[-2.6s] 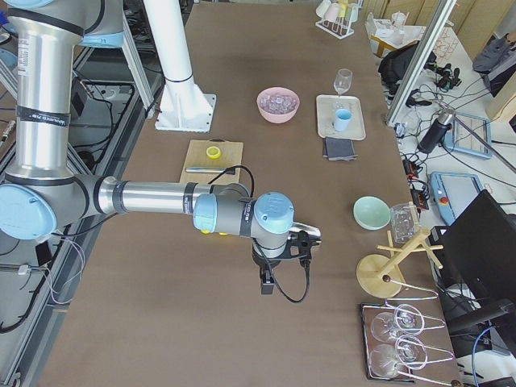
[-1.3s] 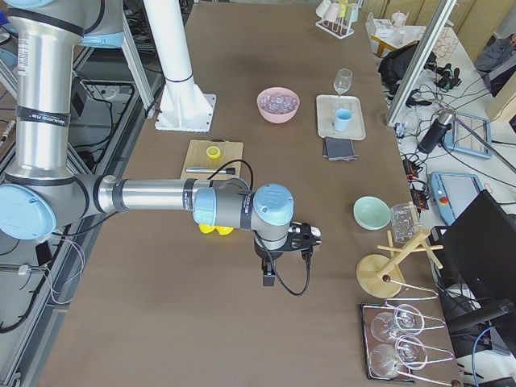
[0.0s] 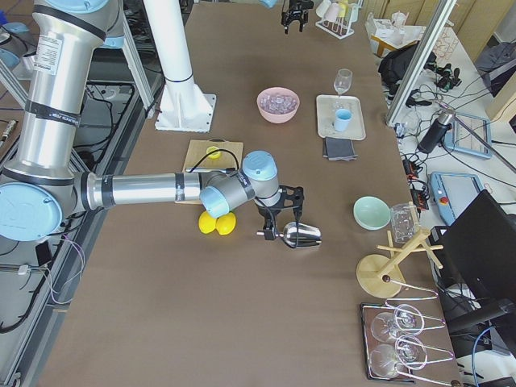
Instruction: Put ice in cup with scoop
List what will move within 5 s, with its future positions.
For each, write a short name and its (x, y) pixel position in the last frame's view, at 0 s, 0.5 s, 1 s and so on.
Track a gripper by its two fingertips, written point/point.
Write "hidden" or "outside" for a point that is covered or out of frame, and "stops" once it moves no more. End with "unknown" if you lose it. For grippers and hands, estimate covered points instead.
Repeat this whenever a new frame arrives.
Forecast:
metal scoop: (295, 235) (295, 235) (295, 235) (295, 235) (295, 235) (295, 235) (295, 219) (295, 198) (292, 178) (287, 160) (283, 143)
left gripper: (269, 239)/(270, 220) (268, 241)/(268, 223) (266, 242)/(266, 226) (263, 244)/(263, 228) (262, 242)/(262, 230) (261, 239)/(261, 232) (264, 225)/(263, 219) (268, 207)/(266, 202) (270, 190)/(267, 185) (271, 173)/(267, 170) (272, 155)/(268, 153)
right gripper: (286, 33)/(301, 31) (277, 50)/(294, 49) (270, 66)/(289, 66) (269, 78)/(288, 79) (271, 83)/(291, 85) (275, 88)/(294, 90) stops

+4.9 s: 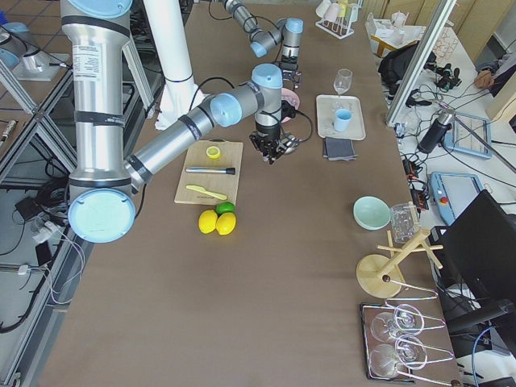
metal scoop: (283, 147) (281, 130) (280, 114) (279, 103) stops
left gripper: (272, 160)/(267, 158) (273, 138)/(272, 137) (274, 116)/(277, 116) (275, 101)/(280, 101) (274, 96)/(280, 96) (275, 96)/(280, 96) (275, 96)/(281, 96) (275, 96)/(281, 96) (275, 97)/(281, 97) (276, 98)/(281, 98) (278, 103)/(276, 103)

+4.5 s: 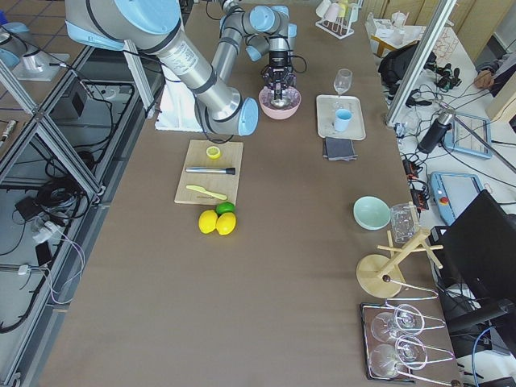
left gripper: (276, 98)/(281, 98) (278, 103)/(276, 102) (278, 106)/(273, 106) (277, 109)/(273, 108) (277, 111)/(272, 111) (277, 115)/(272, 114) (275, 118)/(270, 117) (272, 120)/(267, 118) (270, 121)/(265, 119) (273, 121)/(268, 119) (277, 120)/(272, 119)

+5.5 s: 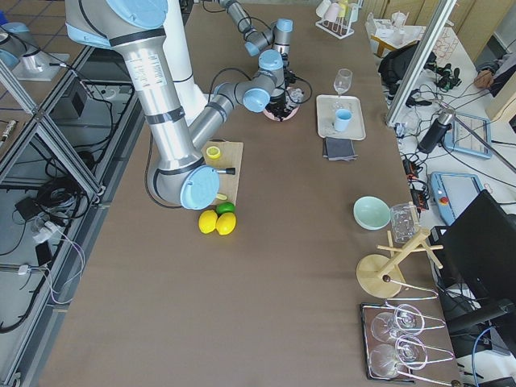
metal scoop: (290, 102) (304, 107) (317, 112) (329, 116) (333, 116) stops
left gripper: (281, 120)/(277, 119) (292, 124)/(288, 122) (303, 127)/(299, 125) (312, 130)/(309, 127) (317, 128)/(313, 125) (318, 125)/(315, 122) (318, 123)/(316, 119) (321, 121)/(318, 117) (323, 119)/(320, 115) stops
right gripper: (271, 85)/(289, 88) (270, 81)/(289, 84) (269, 77)/(288, 80) (269, 71)/(288, 73) (276, 48)/(293, 49) (282, 27)/(297, 27) (287, 13)/(299, 12) outside outside outside outside

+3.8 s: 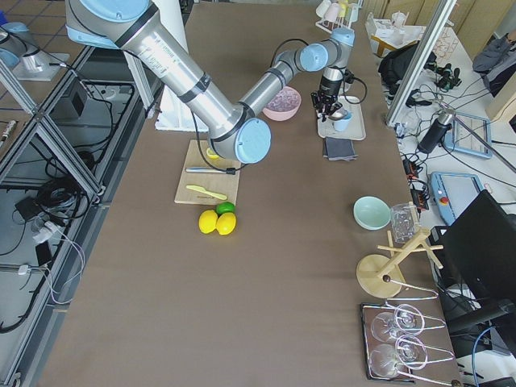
metal scoop: (335, 114) (334, 113) (334, 112) (331, 113) (325, 118) (315, 133) (310, 174) (305, 215) (303, 245) (301, 256) (301, 262)
left gripper: (322, 119)/(320, 115) (323, 118)/(320, 114) (323, 116)/(321, 112) (321, 117)/(319, 113) (314, 122)/(312, 118) (294, 137)/(292, 132) (284, 176)/(283, 171) (273, 216)/(274, 211) (269, 246)/(270, 240) (267, 258)/(268, 251) (267, 263)/(268, 257)

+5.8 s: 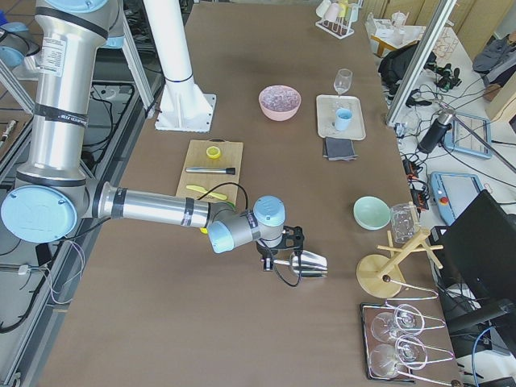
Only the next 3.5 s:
left gripper: (268, 266)/(268, 259) (267, 269)/(267, 256) (266, 271)/(266, 254) (261, 275)/(262, 253) (256, 279)/(257, 253) (254, 281)/(256, 253) (253, 283)/(254, 255) (252, 285)/(253, 256)

